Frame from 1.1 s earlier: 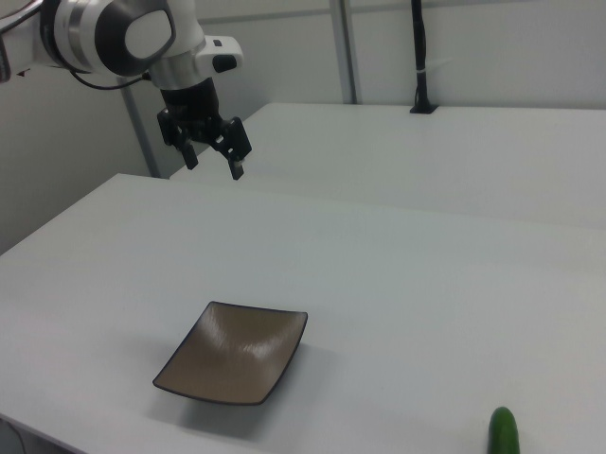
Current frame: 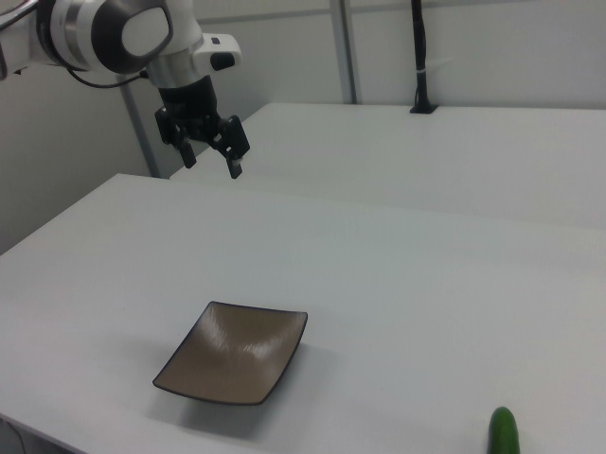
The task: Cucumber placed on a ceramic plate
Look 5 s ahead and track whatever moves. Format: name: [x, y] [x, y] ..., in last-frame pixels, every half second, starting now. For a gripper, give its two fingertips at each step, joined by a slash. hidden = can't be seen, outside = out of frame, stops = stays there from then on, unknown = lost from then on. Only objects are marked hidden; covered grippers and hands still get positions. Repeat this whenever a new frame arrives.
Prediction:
green cucumber: [504, 449] [504, 449] [504, 449] [504, 449] [504, 449] [504, 449] [504, 449] [504, 449] [504, 449] [446, 396] [371, 328]
gripper: [236, 176]/[194, 167] [232, 189]/[182, 186] [269, 205]/[215, 203] [360, 221]/[301, 220] [463, 307]/[396, 303] [510, 409]/[442, 396] outside/[468, 443] outside outside [493, 441]/[461, 434] [395, 341]/[366, 338]

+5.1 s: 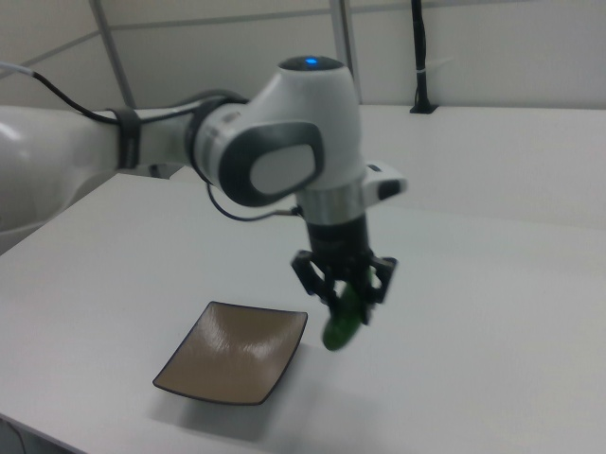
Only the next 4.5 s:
green cucumber: [349, 308] [306, 318] [262, 328] [227, 337] [235, 345] [242, 352] stops
gripper: [369, 322]/[340, 318] [287, 290]/[262, 287] [248, 318]/[223, 314] [240, 351]/[217, 347] [254, 351]/[232, 347] [262, 342]/[217, 335] [243, 246]/[203, 239] [206, 188]/[173, 175] [217, 172]/[177, 161] [238, 168]/[194, 159]

